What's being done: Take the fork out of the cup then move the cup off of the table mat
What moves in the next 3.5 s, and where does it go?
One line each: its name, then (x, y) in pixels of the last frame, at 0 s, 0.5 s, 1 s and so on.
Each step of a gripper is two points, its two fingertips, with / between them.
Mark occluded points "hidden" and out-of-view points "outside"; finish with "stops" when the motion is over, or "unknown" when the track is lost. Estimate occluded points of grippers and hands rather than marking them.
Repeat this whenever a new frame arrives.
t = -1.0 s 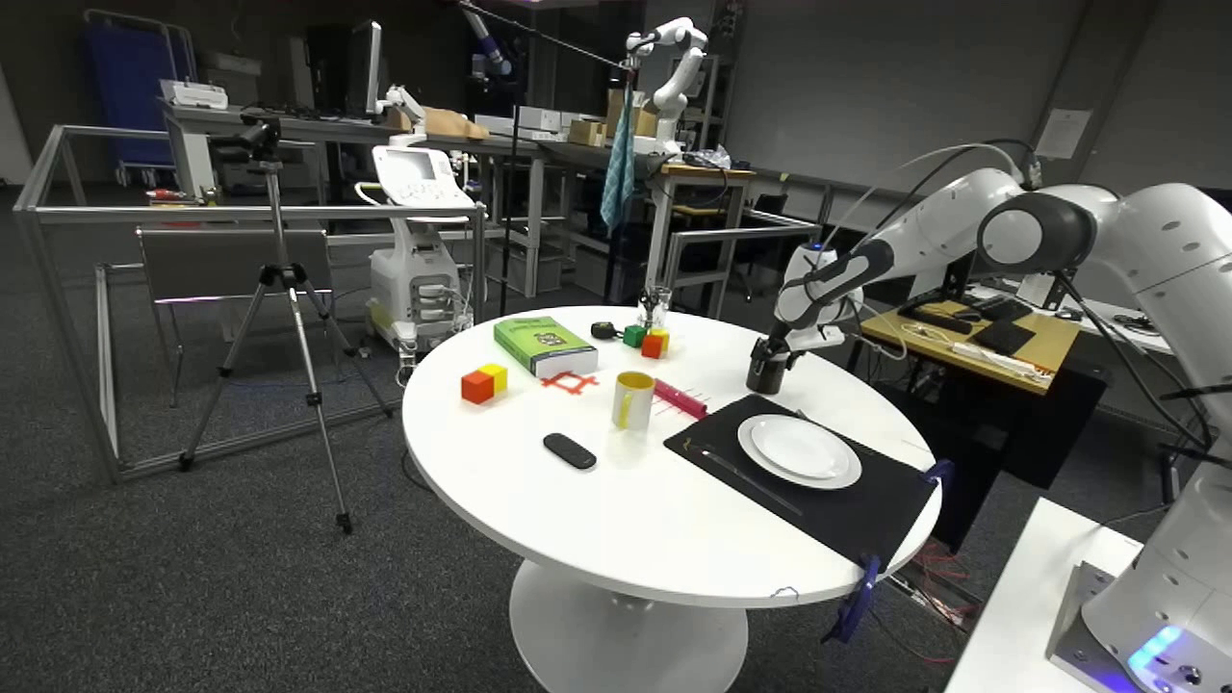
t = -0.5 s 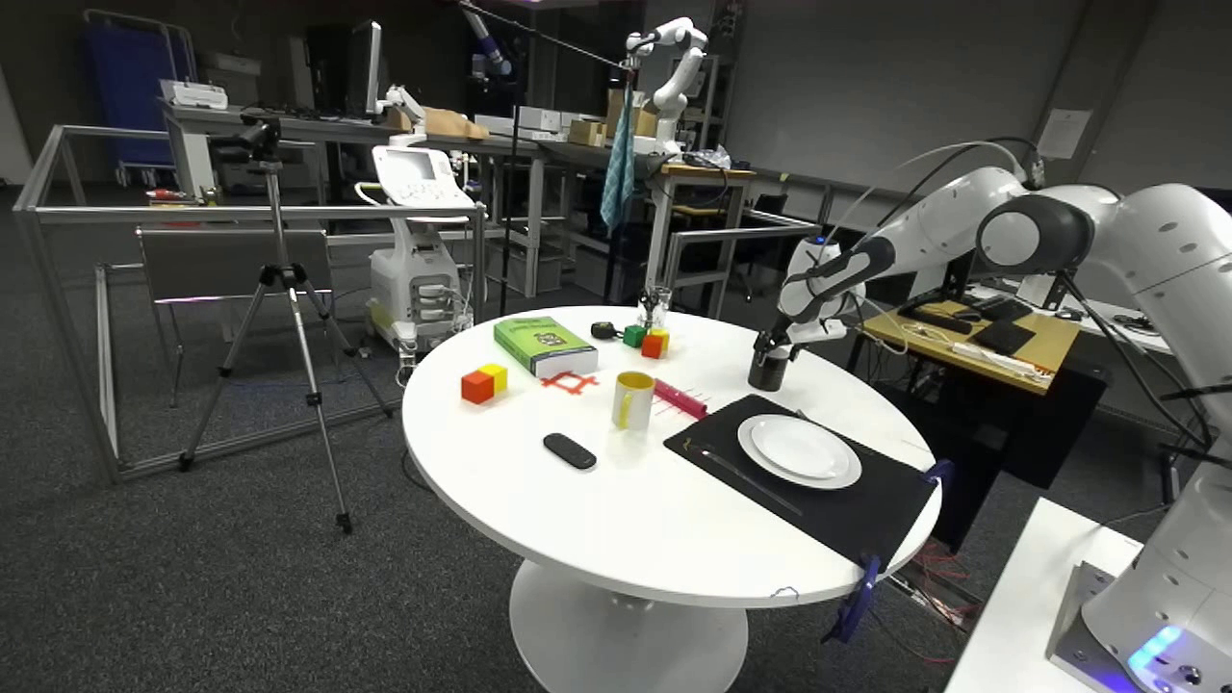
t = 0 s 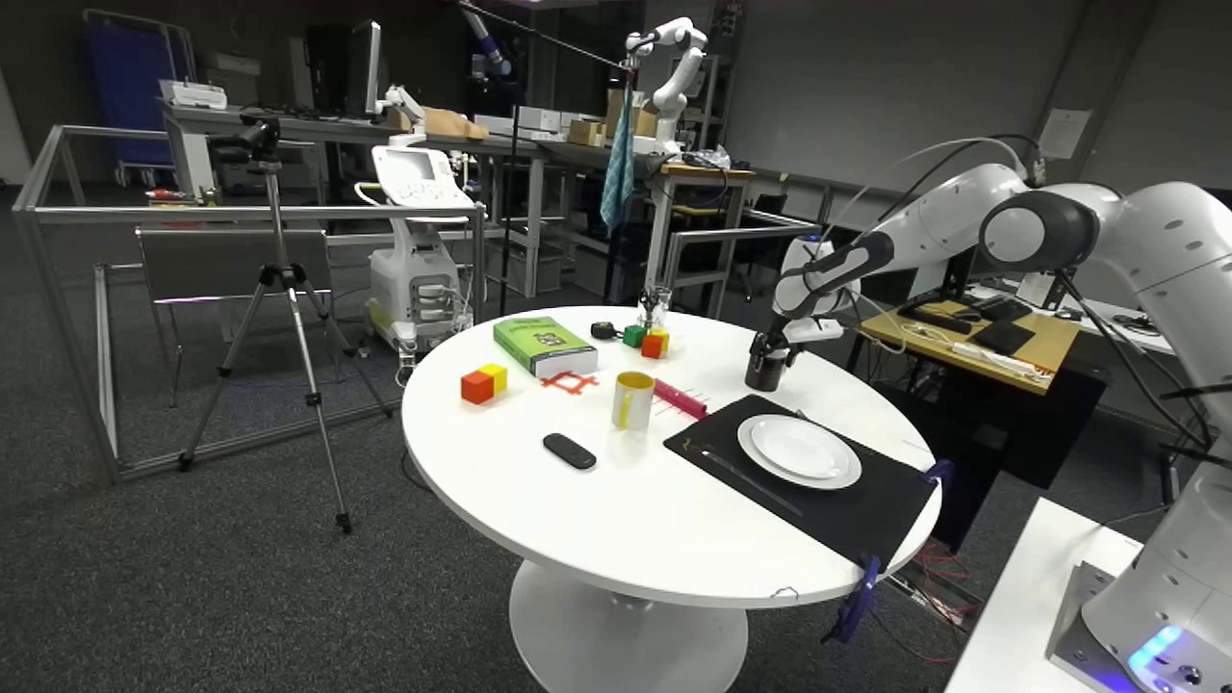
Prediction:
gripper: (787, 365)/(758, 369) (782, 363)/(753, 368) (799, 358)/(772, 363) (808, 354)/(784, 362) (826, 347)/(804, 356) (842, 338)/(820, 346) (853, 334)/(831, 341) (853, 334)/(832, 341)

